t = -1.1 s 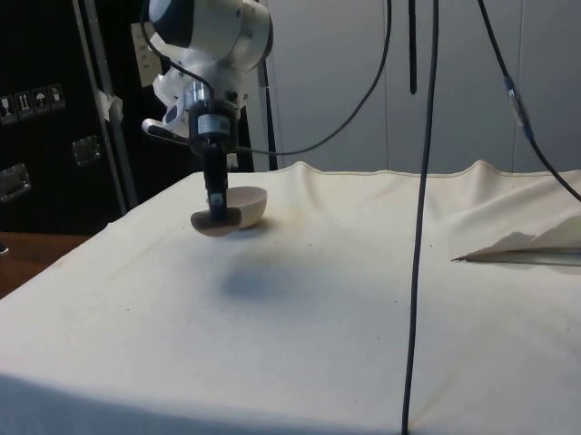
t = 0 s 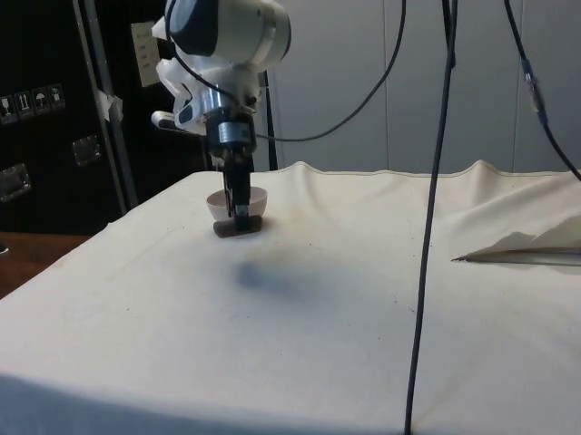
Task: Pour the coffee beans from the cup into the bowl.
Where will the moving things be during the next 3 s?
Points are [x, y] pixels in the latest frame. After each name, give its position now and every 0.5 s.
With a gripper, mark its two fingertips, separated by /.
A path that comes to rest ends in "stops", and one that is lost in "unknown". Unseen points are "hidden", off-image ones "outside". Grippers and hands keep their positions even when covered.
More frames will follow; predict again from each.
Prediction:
small brown cup: [238, 226] [246, 229] [251, 232] [250, 237] [253, 258] stops
robot gripper: [242, 230]/[238, 224] [251, 234]/[245, 227] [256, 238]/[249, 230] [258, 244]/[250, 235] [263, 252]/[252, 243] [269, 247]/[250, 237] [266, 216]/[246, 208]

